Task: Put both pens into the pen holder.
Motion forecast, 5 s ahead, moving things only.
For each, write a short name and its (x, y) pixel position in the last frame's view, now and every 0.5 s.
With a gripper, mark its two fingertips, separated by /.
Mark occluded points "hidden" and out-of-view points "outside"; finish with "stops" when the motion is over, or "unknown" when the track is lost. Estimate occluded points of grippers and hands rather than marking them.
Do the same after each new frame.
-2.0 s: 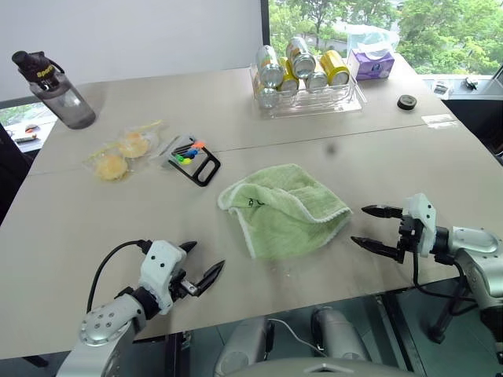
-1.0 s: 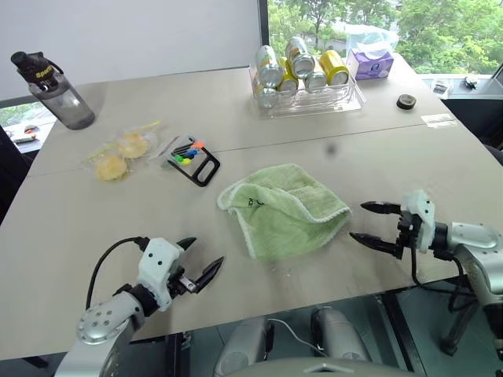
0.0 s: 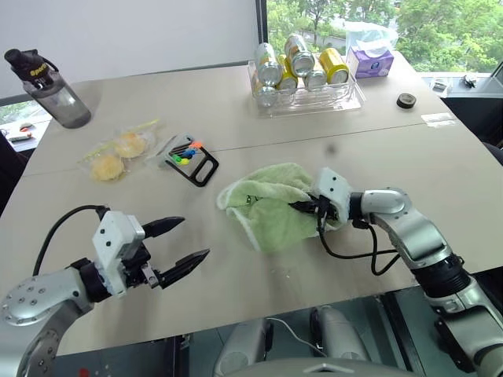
green towel: (281, 207) (277, 136) (375, 102) (408, 159) (406, 173) stops
black and blue pen: hidden (296, 196) (296, 196) (296, 196) (296, 196) (296, 196) (299, 194) (311, 185) (323, 176) (330, 170) (332, 173)
left gripper: (186, 218)/(210, 250) (186, 213)/(212, 243) (202, 193)/(227, 225) (220, 182)/(242, 213) (232, 182)/(256, 205) (271, 184)/(298, 201) (291, 198)/(318, 208) (301, 193)/(318, 200) (311, 188)/(318, 192) (316, 183)/(319, 187) (314, 181)/(320, 189)
right gripper: (293, 200)/(288, 204) (310, 116)/(305, 120) (414, 72)/(402, 77) (439, 125)/(418, 137) (405, 167)/(389, 191) (385, 186)/(370, 214) (392, 191)/(375, 218) (389, 187)/(372, 212) (386, 184)/(368, 206) (371, 160)/(355, 174) (352, 141)/(340, 147)

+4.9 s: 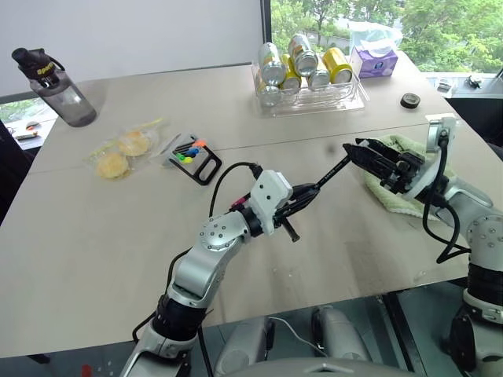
black and blue pen: (333, 172) (327, 178) (321, 184) (313, 182) (295, 179) (268, 173) (240, 167) (225, 156) (206, 146) (197, 147) hidden
left gripper: (316, 184)/(320, 188) (306, 172)/(320, 189) (296, 160)/(321, 190) (306, 170)/(326, 189) (298, 174)/(303, 180) (272, 166)/(277, 172) (245, 158)/(251, 164) (230, 147)/(236, 153) (210, 137)/(216, 143) (201, 137)/(207, 143) (190, 124)/(214, 143)
right gripper: (355, 140)/(343, 145) (340, 148)/(331, 154) (325, 156)/(320, 163) (307, 164)/(305, 171) (315, 160)/(311, 172) (333, 149)/(325, 170) (351, 139)/(339, 167) stops

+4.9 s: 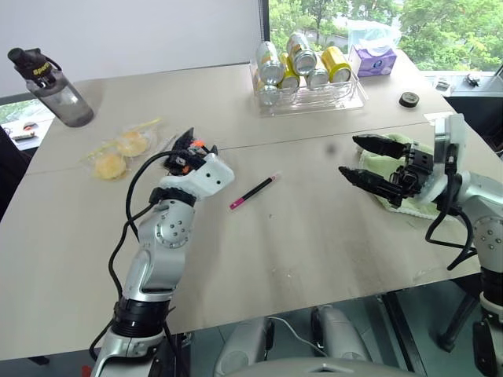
black and pink pen: (254, 191) (254, 191) (254, 191) (254, 191) (254, 191) (256, 193) (298, 154) (313, 159) (316, 159) (302, 128) (239, 108)
left gripper: (193, 127)/(215, 145) (178, 111)/(210, 136) (198, 120)/(230, 147) (220, 153)/(254, 179) (227, 185)/(257, 203) (241, 199)/(251, 205) (281, 170)/(286, 175) (294, 174)/(298, 179) (294, 176)/(298, 182) (247, 163)/(271, 183) (172, 183)/(213, 188)
right gripper: (352, 137)/(339, 168) (353, 139)/(339, 169) (353, 141)/(339, 170) (352, 149)/(338, 179) (351, 157)/(337, 187) (349, 159)/(335, 190) (343, 141)/(327, 152) (334, 135)/(321, 138) (330, 134)/(324, 137) (320, 101)/(315, 104) (255, 78)/(250, 81)

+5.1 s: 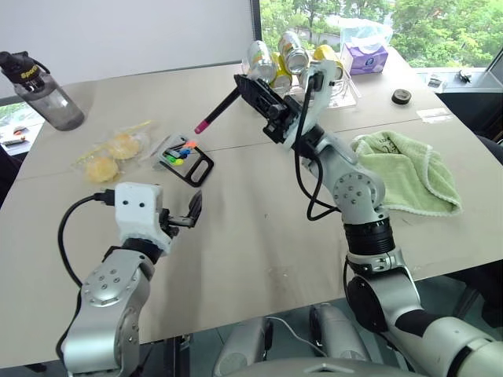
black and pink pen: (224, 105) (216, 134) (211, 152) hidden hidden hidden hidden hidden hidden hidden hidden
left gripper: (156, 188)/(200, 189) (187, 163)/(225, 182) (216, 154)/(236, 173) (223, 155)/(228, 164) (209, 137)/(215, 144) (201, 130)/(208, 137) (198, 130)/(204, 137) (190, 134)/(196, 140) (182, 112)/(203, 144) (174, 101)/(200, 134) (203, 108)/(237, 138)
right gripper: (239, 75)/(234, 77) (216, 113)/(212, 120) (207, 144)/(204, 157) (219, 133)/(215, 162) (274, 124)/(263, 150) (310, 131)/(297, 151) (311, 137)/(299, 163) (312, 137)/(300, 162) (314, 135)/(301, 159) (313, 136)/(300, 160) (327, 148)/(316, 171)

